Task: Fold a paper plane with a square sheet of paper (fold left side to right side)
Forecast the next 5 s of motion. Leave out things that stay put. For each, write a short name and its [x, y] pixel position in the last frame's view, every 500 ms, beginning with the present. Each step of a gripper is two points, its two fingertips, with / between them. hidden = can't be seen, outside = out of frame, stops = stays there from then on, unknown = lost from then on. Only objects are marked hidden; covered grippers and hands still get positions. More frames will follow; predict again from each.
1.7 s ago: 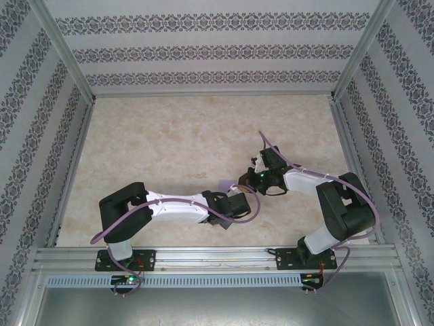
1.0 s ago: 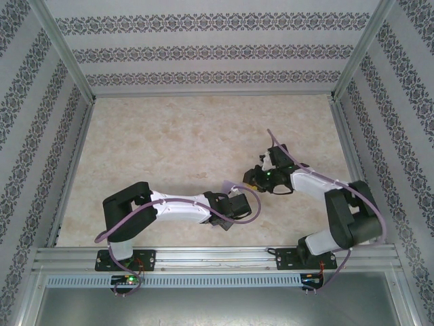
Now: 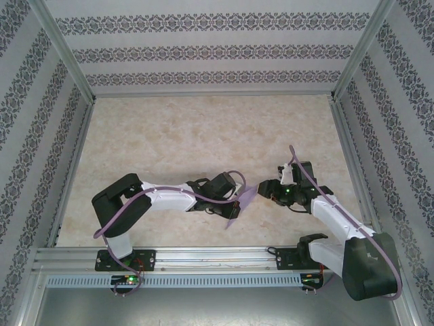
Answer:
robot's left gripper: [237, 213]/[237, 213] [239, 215]/[241, 216] [240, 213]/[243, 215] [241, 212]/[246, 213] [240, 205]/[247, 208] [242, 203]/[251, 209] [236, 201]/[246, 208] [242, 205]/[252, 215] [245, 207]/[254, 218] [244, 209]/[249, 214] [240, 214]/[240, 215]
robot's right gripper: [257, 191]/[265, 195] [257, 194]/[263, 199] [254, 194]/[260, 199] [249, 192]/[255, 197] [249, 192]/[254, 196] [248, 191]/[254, 194] [250, 184]/[255, 186] [254, 188]/[254, 188] [255, 190]/[255, 190] [255, 190]/[255, 190] [257, 188]/[261, 191]

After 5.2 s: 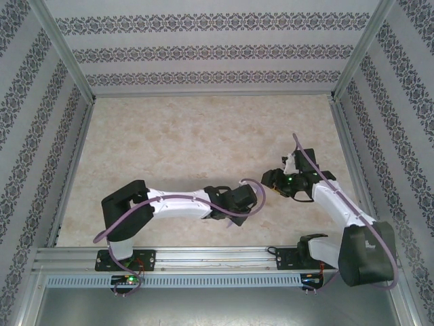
purple folded paper: [247, 200] [251, 204] [256, 207] [256, 203] [257, 201] [256, 198] stops
robot's left gripper: [241, 211]/[241, 212] [247, 216]/[247, 216] [252, 219]/[253, 219] [255, 215]/[256, 215] [255, 214]/[256, 214] [255, 212]/[256, 212] [255, 210]/[256, 210] [255, 210]/[257, 210] [251, 208]/[258, 208] [241, 193]/[249, 192] [241, 198]/[249, 197]
robot's right gripper: [262, 182]/[270, 187] [265, 186]/[274, 191] [266, 193]/[275, 199] [267, 198]/[275, 204] [264, 200]/[270, 205] [260, 196]/[266, 200] [258, 194]/[264, 198] stops

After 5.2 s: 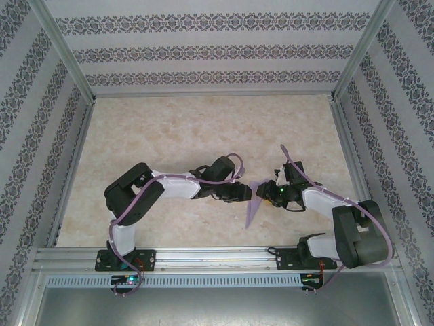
robot's left gripper: [245, 199]/[251, 198] [249, 200]/[253, 200] [250, 201]/[252, 200] [250, 199]/[252, 199] [250, 199]/[251, 199] [250, 199]/[250, 199] [250, 199]/[250, 199] [250, 200]/[250, 199] [250, 199]/[250, 199] [249, 198]/[252, 198] [231, 186]/[237, 186]

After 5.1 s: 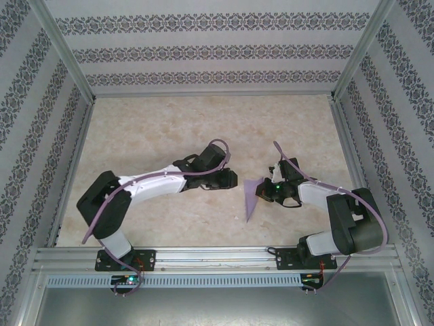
purple folded paper: [252, 194] [252, 194] [252, 195] [252, 195] [252, 196] [251, 197] [248, 197] [245, 197] stops
robot's left gripper: [231, 183]/[236, 183] [242, 194]/[243, 194] [251, 199]/[252, 199] [254, 206]/[255, 206] [252, 213]/[253, 212] [252, 214]/[252, 214] [245, 216]/[245, 216] [243, 216]/[243, 216] stops
robot's right gripper: [256, 194]/[256, 194] [255, 194]/[255, 194] [254, 194]/[254, 194] [254, 195]/[254, 195] [253, 195]/[253, 195] [257, 188]/[257, 188] [251, 195]/[251, 195] [245, 195]/[245, 195] [248, 189]/[248, 189] [256, 175]/[256, 175] [258, 185]/[258, 185]

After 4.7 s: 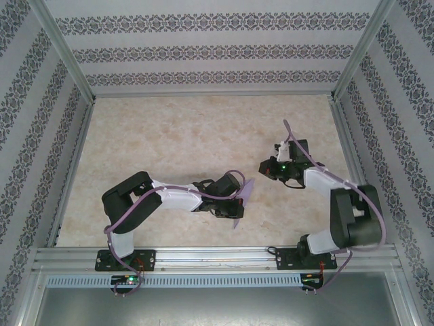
robot's left gripper: [241, 216]/[241, 216] [240, 216]/[240, 216] [241, 216]/[241, 216] [241, 216]/[241, 216] [241, 216]/[241, 216] [241, 215]/[241, 215] [246, 211]/[246, 210] [243, 220]/[243, 220] [243, 222]/[243, 222] [244, 223]/[245, 223] [248, 225]/[249, 225]
robot's right gripper: [258, 170]/[258, 170] [257, 191]/[257, 191] [248, 194]/[248, 194] [243, 198]/[243, 198] [240, 195]/[240, 195] stops

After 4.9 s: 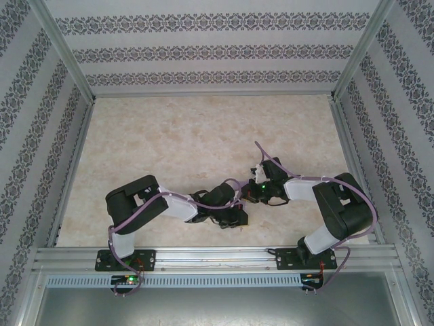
robot's left gripper: [248, 224]/[248, 224] [249, 227]/[249, 227] [246, 235]/[247, 235] [236, 216]/[237, 216] [237, 217]/[237, 217] [235, 217]/[235, 217] [234, 217]/[234, 217] [233, 217]/[233, 217] stops
robot's right gripper: [239, 197]/[239, 197] [239, 198]/[239, 198] [239, 197]/[239, 197] [239, 197]/[239, 197] [238, 197]/[238, 197] [238, 197]/[238, 197] [239, 196]/[239, 196] [237, 201]/[237, 201] [242, 191]/[242, 191] [248, 184]/[248, 184] [255, 169]/[255, 169]

